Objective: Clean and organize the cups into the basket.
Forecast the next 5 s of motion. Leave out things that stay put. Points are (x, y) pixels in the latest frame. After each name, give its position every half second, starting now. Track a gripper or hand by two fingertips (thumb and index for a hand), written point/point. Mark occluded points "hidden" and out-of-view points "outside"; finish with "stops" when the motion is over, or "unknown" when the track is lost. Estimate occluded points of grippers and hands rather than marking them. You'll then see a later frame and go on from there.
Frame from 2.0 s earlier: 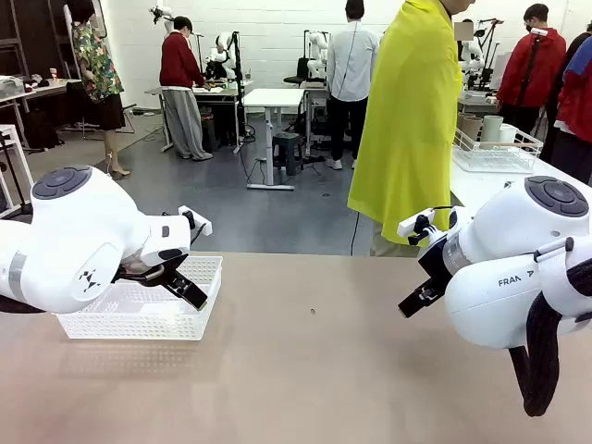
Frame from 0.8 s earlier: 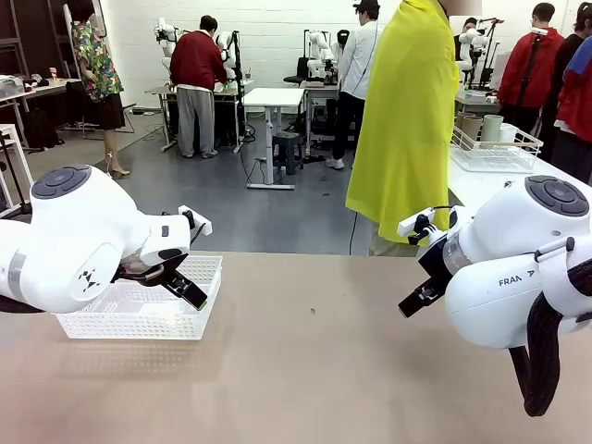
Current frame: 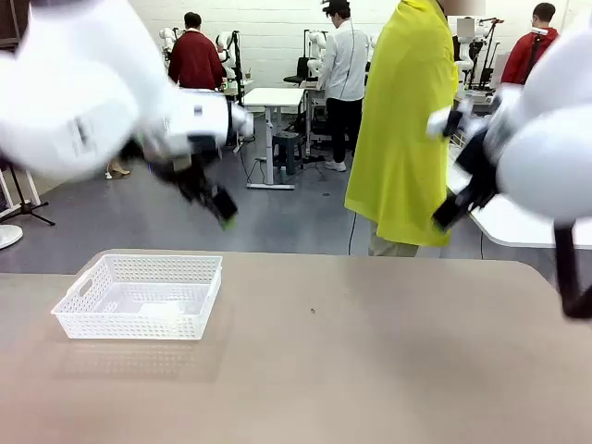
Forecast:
tall brown cup: hidden (471, 131) hidden hidden hidden hidden hidden hidden (516, 100) (495, 90) (490, 94)
blue cleaning cloth: hidden (536, 192) (536, 192) (536, 192) (536, 192) (537, 192) (537, 191) (538, 173) (539, 117) (509, 108) (506, 115)
hand on the left: outside outside outside outside outside outside outside outside (506, 93)/(512, 96) (486, 86)/(495, 84) (489, 90)/(499, 88)
hand on the right: outside outside (519, 164)/(524, 173) (539, 183)/(540, 192) (542, 189)/(544, 198) (541, 191)/(543, 201) (545, 184)/(546, 194) (548, 143)/(552, 152) (530, 79)/(541, 83) (501, 76)/(512, 76) (502, 87)/(513, 91)
robot's left gripper: (228, 230)/(196, 205) (191, 124)/(153, 101) (195, 132)/(157, 111) (89, 119)/(70, 144) outside outside outside outside outside stops
robot's right gripper: (473, 212)/(436, 234) (543, 108)/(489, 136) (536, 118)/(484, 141) outside/(577, 180) outside outside outside outside outside stops

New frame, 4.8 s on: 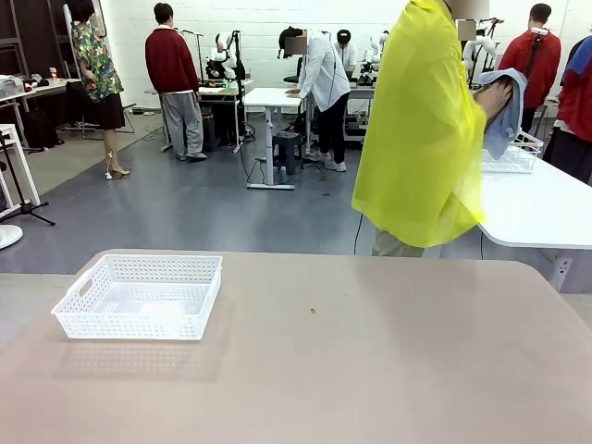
tall brown cup: (490, 94) hidden hidden hidden hidden hidden hidden (492, 106) (510, 122) (557, 200) (482, 278)
blue cleaning cloth: (500, 111) (513, 121) (507, 121) (501, 125) (495, 140) (497, 137) (501, 138) (494, 149) (500, 144) (499, 146) (495, 158)
hand on the left: (484, 90)/(494, 87) (496, 90)/(506, 89) outside outside outside outside outside outside (490, 104)/(501, 107) (508, 112)/(516, 117) (519, 115)/(525, 120)
hand on the right: (501, 82)/(511, 83) (504, 93)/(517, 103) (510, 87)/(520, 90) (511, 85)/(518, 85) (500, 100)/(504, 107) (506, 97)/(512, 104) (515, 104)/(525, 109) (512, 111)/(517, 116) (519, 126)/(523, 133) (550, 196)/(556, 212) (468, 260)/(465, 295)

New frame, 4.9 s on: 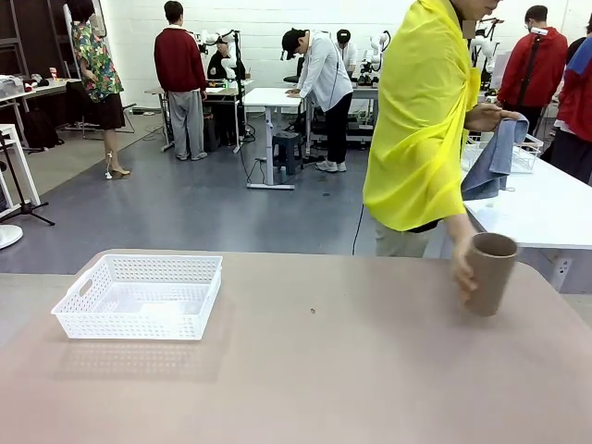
tall brown cup: (488, 275) (458, 291) (434, 304) stops
blue cleaning cloth: (495, 158) (496, 158) (498, 157) (492, 153) (465, 151) (467, 150) (469, 149) (475, 147) (482, 146) (487, 137) (493, 124)
hand on the left: (518, 115)/(524, 120) (521, 114)/(528, 120) (523, 114)/(529, 120) (512, 113)/(516, 118) (484, 111)/(481, 118) (486, 109)/(483, 116) (488, 106)/(486, 113) (498, 103)/(495, 111) (508, 102)/(504, 110) (503, 102)/(504, 108) (494, 100)/(501, 104)
hand on the right: (475, 257)/(472, 292) (443, 271)/(437, 306) (442, 265)/(436, 295) (526, 183)/(532, 192) (480, 132)/(484, 138) (482, 129)/(486, 136) (484, 126)/(488, 133) (494, 123)/(498, 129) (507, 118)/(510, 125) (503, 118)/(508, 124) (499, 122)/(506, 126)
robot's left gripper: outside outside outside outside outside (33, 198)/outside (41, 204)/outside (69, 209)/(24, 222) (74, 212)/(30, 224) (68, 228)/(25, 236) (52, 248)/(12, 247)
robot's right gripper: outside outside outside outside outside outside (575, 272)/(580, 298) (505, 287)/(516, 317) (503, 284)/(513, 314) (496, 290)/(507, 321) (480, 291)/(487, 320)

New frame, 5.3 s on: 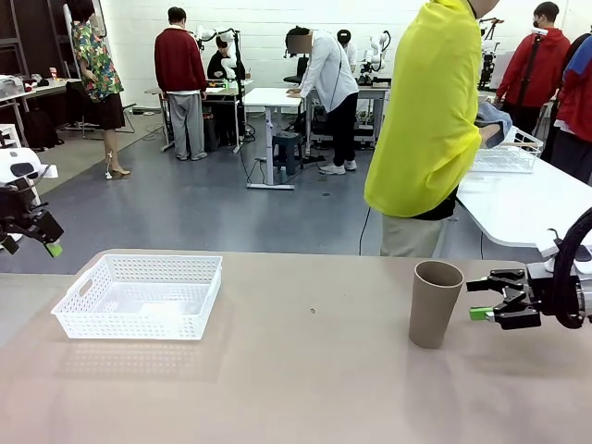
blue cleaning cloth: (490, 125) (498, 122) (505, 118) (511, 116) (513, 119) (513, 120) (512, 130) (504, 133) (504, 130) (505, 135) (507, 130)
hand on the left: (485, 102)/(491, 105) outside outside outside (512, 85)/(522, 84) (502, 84)/(518, 86) (487, 105)/(495, 106) outside outside outside outside
hand on the right: (497, 125)/(503, 128) (495, 121)/(503, 125) (493, 118)/(503, 122) (492, 115)/(503, 120) (492, 116)/(503, 122) (492, 115)/(502, 121) (502, 107)/(509, 113) (498, 104)/(503, 109) (498, 112)/(504, 118) (497, 117)/(503, 123) (507, 111)/(514, 117)
robot's left gripper: (55, 253)/(16, 251) (55, 253)/(16, 250) (53, 261)/(14, 255) (59, 266)/(21, 261) (69, 264)/(32, 263) (62, 271)/(53, 271) (63, 273)/(53, 273) (58, 272)/(58, 272) (73, 262)/(40, 265) (82, 262)/(50, 264) (92, 283)/(64, 284)
robot's right gripper: (469, 289)/(471, 314) (448, 295)/(454, 322) (443, 298)/(450, 324) (432, 295)/(437, 321) (416, 296)/(419, 320) (406, 309)/(406, 315) (408, 304)/(410, 318) (409, 302)/(411, 319) stops

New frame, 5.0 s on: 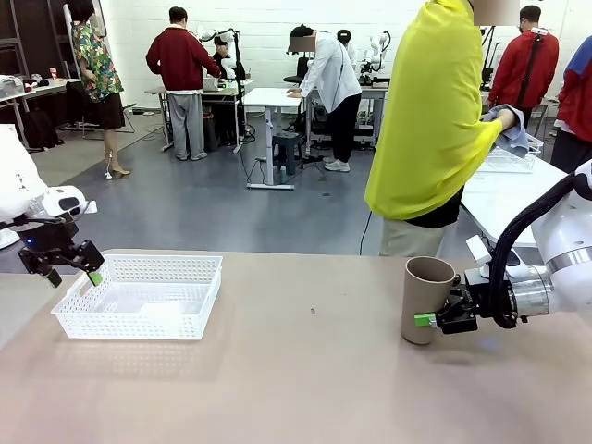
white perforated plastic basket: (141, 296) (141, 296) (139, 295) (141, 290) (169, 283) (215, 281) (251, 285) (280, 296) (299, 314) (302, 317) (302, 317)
tall brown cup: (426, 300) (426, 300) (426, 300) (429, 293) (438, 276) (444, 265) (445, 268) (444, 268) (444, 265) (444, 265) (406, 257)
hand on the right: (507, 111)/(514, 117) (505, 105)/(514, 113) (493, 108)/(503, 116) (489, 110)/(499, 119) (487, 110)/(497, 119) (486, 108)/(497, 117) (486, 108)/(496, 117) (485, 111)/(495, 118) (488, 110)/(497, 118) (488, 111)/(498, 119) outside
robot's left gripper: (92, 283)/(64, 284) (93, 289)/(75, 290) (87, 289)/(81, 290) (85, 281)/(82, 281) (114, 254)/(112, 254) (165, 258)/(163, 259) (199, 268)/(197, 268) (222, 279)/(220, 280) (240, 302)/(238, 303) stops
robot's right gripper: (411, 298)/(414, 321) (411, 298)/(414, 321) (411, 298)/(414, 321) (412, 295)/(415, 318) (425, 269)/(427, 292) (427, 268)/(430, 290) (430, 268)/(432, 290) (429, 267)/(431, 289) (428, 264)/(430, 285) (428, 265)/(430, 286) (404, 240)/(404, 261)

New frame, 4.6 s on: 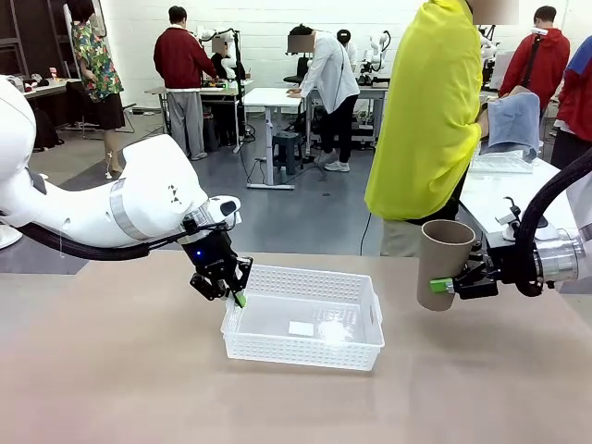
tall brown cup: (444, 265) (396, 255) (348, 246) (339, 277) (336, 282) (333, 291) (329, 305) (326, 320) stops
blue cleaning cloth: (512, 125) hidden hidden hidden hidden (507, 125) hidden hidden hidden (513, 149) (506, 143)
hand on the left: (512, 91)/(530, 92) outside outside outside outside outside outside outside outside outside (478, 106)/(487, 107)
hand on the right: (487, 111)/(498, 119) outside outside outside outside (491, 105)/(500, 114) outside outside outside outside (516, 109)/(528, 117)
robot's right gripper: (428, 265)/(430, 286) (391, 232)/(390, 253) (343, 240)/(333, 263) (346, 278)/(339, 304) (349, 274)/(342, 299) (331, 285)/(327, 314) (326, 309)/(324, 336) (327, 307)/(326, 338) (328, 299)/(325, 330) (354, 245)/(350, 274) (446, 275)/(452, 304)

